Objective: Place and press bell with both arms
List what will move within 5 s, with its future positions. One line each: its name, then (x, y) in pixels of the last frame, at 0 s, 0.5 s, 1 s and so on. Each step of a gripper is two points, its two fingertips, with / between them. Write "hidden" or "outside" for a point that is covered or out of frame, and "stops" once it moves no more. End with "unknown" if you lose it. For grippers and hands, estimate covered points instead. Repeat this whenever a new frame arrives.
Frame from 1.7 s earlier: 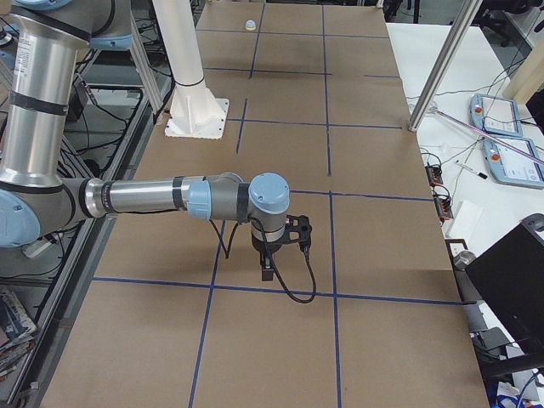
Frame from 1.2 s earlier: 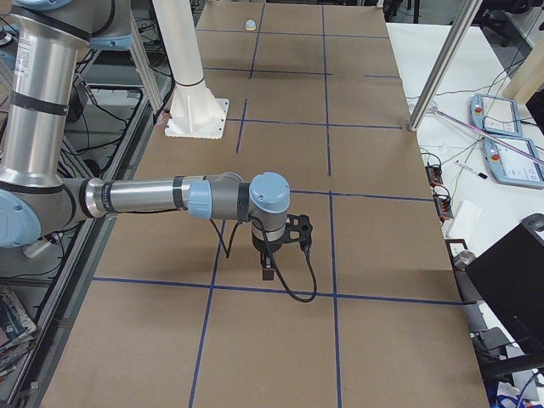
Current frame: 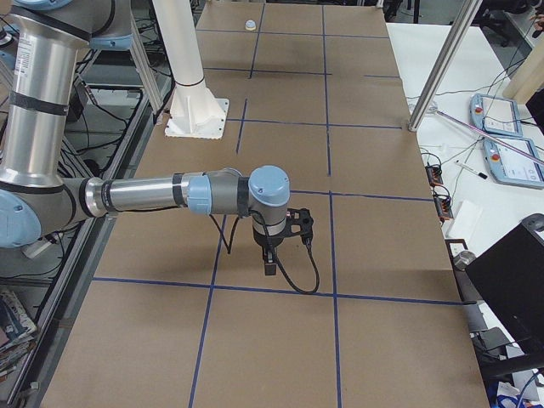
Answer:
small blue and white bell: (251, 25) (251, 25) (251, 25) (251, 25) (251, 25) (251, 25) (251, 25) (252, 25) (252, 25) (262, 23) (274, 22)
robot's left gripper: outside/(278, 4) (270, 7)/(266, 14) (262, 15)/(257, 21) (257, 20)/(252, 25) (255, 23)/(249, 28) (255, 24)/(249, 30) (254, 25)/(248, 31) (255, 26)/(249, 33) (255, 29)/(250, 33) (264, 26)/(260, 30) (277, 25)/(275, 30)

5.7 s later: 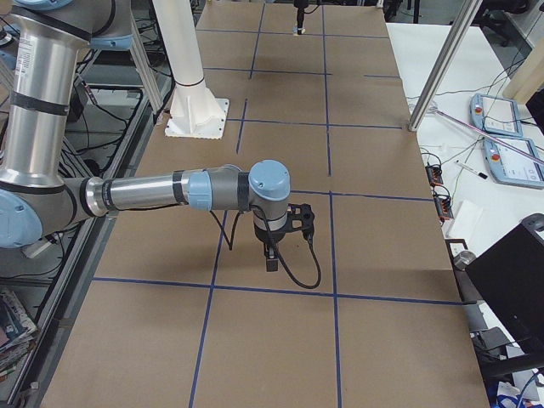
small blue and white bell: (299, 31) (302, 62) (305, 88) (309, 102) (313, 116) (314, 121) (314, 121) hidden hidden hidden (314, 121)
robot's left gripper: (299, 33)/(299, 38) (301, 60)/(302, 66) (304, 90)/(306, 99) (309, 111)/(312, 119) (310, 113)/(313, 125) (315, 103)/(316, 115) (323, 68)/(321, 79) (326, 30)/(322, 39) (314, 3)/(311, 10) outside/(296, 1) outside/(296, 0)
robot's right gripper: (269, 239)/(271, 267) (269, 239)/(271, 268) (269, 239)/(271, 267) (269, 239)/(271, 267) (270, 239)/(271, 267) (270, 239)/(272, 267) (272, 234)/(275, 262) (289, 211)/(292, 238) (303, 174)/(306, 198) (304, 134)/(305, 154) (303, 108)/(302, 124)

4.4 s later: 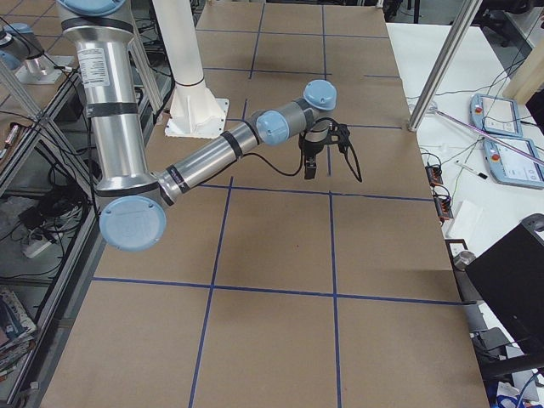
robot's right gripper: (306, 143)/(307, 164) (301, 112)/(301, 129) (311, 105)/(309, 115) (315, 116)/(315, 116) (315, 117)/(315, 117) (313, 118)/(313, 118) (322, 108)/(322, 108) (346, 119)/(346, 133) (352, 168)/(358, 188) (320, 217)/(326, 242) (289, 249)/(290, 278)

